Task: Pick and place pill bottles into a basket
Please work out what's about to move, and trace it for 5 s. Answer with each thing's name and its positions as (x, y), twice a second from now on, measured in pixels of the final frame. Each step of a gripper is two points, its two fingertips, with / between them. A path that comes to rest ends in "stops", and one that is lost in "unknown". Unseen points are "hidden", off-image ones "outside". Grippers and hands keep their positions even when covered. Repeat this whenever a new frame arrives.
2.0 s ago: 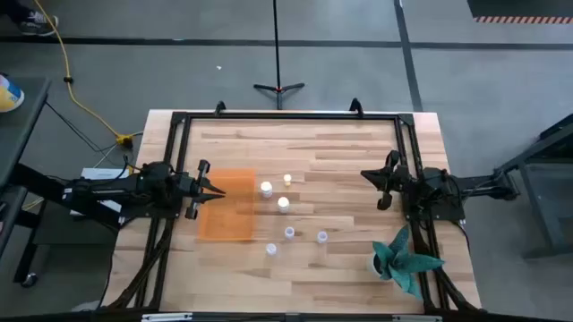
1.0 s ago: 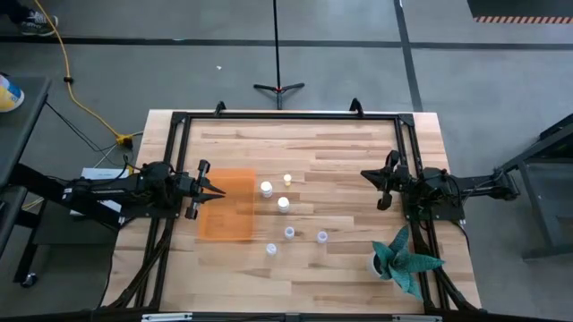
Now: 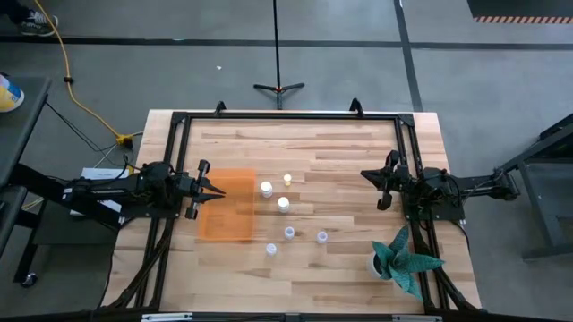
translucent pill bottle: (321, 237) (321, 237) (321, 237) (321, 237) (321, 237) (321, 237) (321, 237) (321, 237) (321, 237) (313, 228) (292, 206)
robot's left gripper: (225, 193)/(224, 197) (225, 193)/(224, 197) (225, 193)/(224, 197) (226, 188)/(225, 192) (226, 186)/(225, 191) (226, 180)/(226, 185) stops
robot's right gripper: (360, 173)/(361, 173) (361, 173)/(361, 173) (361, 173)/(361, 173) (360, 176)/(360, 173) (349, 190)/(349, 174) (327, 216)/(323, 199) (322, 240)/(316, 224) (321, 245)/(316, 229) (321, 243)/(316, 229) (320, 241)/(317, 234) (295, 222)/(293, 214)

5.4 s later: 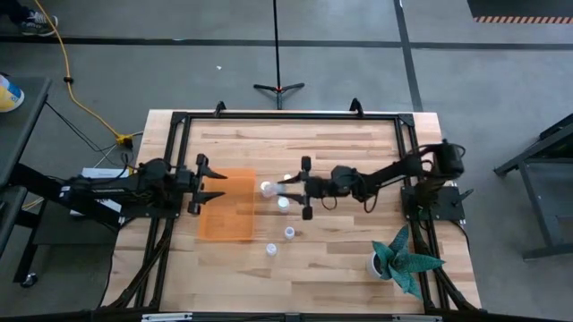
translucent pill bottle: (276, 188) (264, 183) (260, 184) (261, 184) (261, 185) (259, 183) (249, 179) (231, 177) hidden hidden hidden
robot's left gripper: (227, 177)/(225, 194) (234, 171)/(233, 189) (252, 175)/(249, 193) (261, 177)/(259, 194) (262, 177)/(260, 193) (261, 179)/(260, 189) (248, 175)/(249, 185) (229, 178)/(234, 185) (220, 184)/(229, 187) (214, 184)/(224, 185) (214, 184)/(226, 186)
robot's right gripper: (277, 192)/(277, 184) (267, 187)/(267, 179) (261, 188)/(261, 180) (261, 189)/(261, 180) (262, 189)/(261, 181) (263, 191)/(262, 179) (268, 190)/(267, 178) stops

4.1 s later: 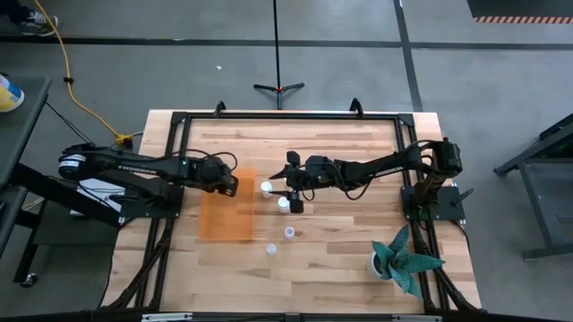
small amber pill bottle: hidden hidden hidden hidden (287, 180) (287, 180) (287, 180) (287, 179) (287, 178) (268, 168) (249, 176)
robot's left gripper: (220, 183)/(228, 186) (214, 185)/(224, 185) (214, 184)/(226, 187) (225, 169)/(237, 176) (224, 165)/(236, 173) (223, 164)/(235, 172) (223, 164)/(235, 172) (223, 164)/(235, 172) (223, 164)/(235, 172) (220, 165)/(232, 172) (211, 166)/(223, 173)
robot's right gripper: (269, 191)/(269, 179) (271, 192)/(270, 180) (271, 192)/(270, 180) (275, 187)/(275, 175) (285, 183)/(284, 172) (285, 183)/(284, 172) (286, 182)/(285, 172) (287, 182)/(286, 173) (285, 179)/(284, 174) (264, 172)/(264, 166) (247, 179)/(246, 173)

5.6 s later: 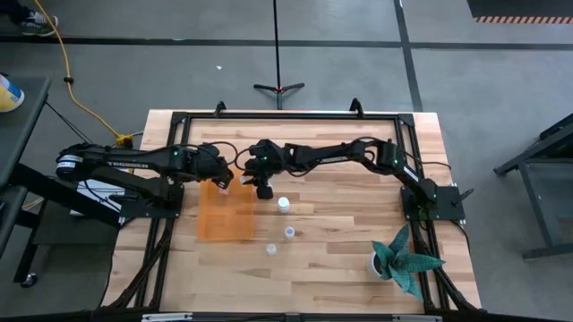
white pill bottle: (266, 189) (266, 189) (266, 189) (266, 189) (266, 189) (266, 189) (266, 189) (265, 188) (258, 186) (247, 197) (244, 201)
robot's right gripper: (243, 183)/(243, 177) (244, 184)/(243, 178) (245, 184)/(243, 178) (241, 181)/(239, 168) (264, 194)/(260, 183) (266, 191)/(262, 180) (266, 193)/(263, 182) (265, 190)/(263, 182) (256, 189)/(253, 180) (246, 205)/(242, 196) (245, 205)/(241, 197)

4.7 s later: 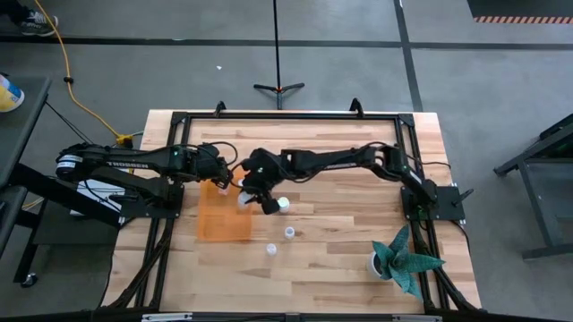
white pill bottle: (283, 205) (283, 205) (283, 205) (283, 205) (283, 205) (283, 205) (282, 204) (265, 209) (239, 215) stops
robot's right gripper: (245, 202)/(241, 194) (245, 205)/(241, 196) (244, 202)/(239, 192) (276, 206)/(271, 196) (284, 207)/(279, 197) (285, 207)/(281, 197) (283, 205)/(279, 198) (259, 212)/(255, 204) (245, 219)/(241, 211) (242, 218)/(237, 210) (249, 221)/(244, 214)

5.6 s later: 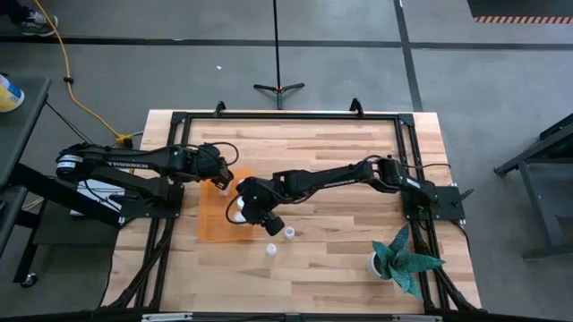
white pill bottle: (241, 216) (223, 214) (225, 207) (226, 202) (226, 203) (225, 206) stops
robot's left gripper: (209, 163)/(222, 170) (209, 163)/(222, 170) (210, 163)/(222, 170) (209, 163)/(221, 170) (210, 163)/(222, 170) (210, 163)/(222, 170) (210, 162)/(222, 170) (227, 155)/(237, 166) (260, 166)/(260, 182) stops
robot's right gripper: (250, 222)/(243, 212) (259, 217)/(252, 207) (283, 228)/(277, 219) (291, 232)/(287, 225) (291, 241)/(285, 233) (292, 238)/(284, 225) (289, 237)/(285, 229) (288, 224)/(284, 218) (277, 188)/(275, 181) (267, 178)/(264, 170) (259, 175)/(256, 167)

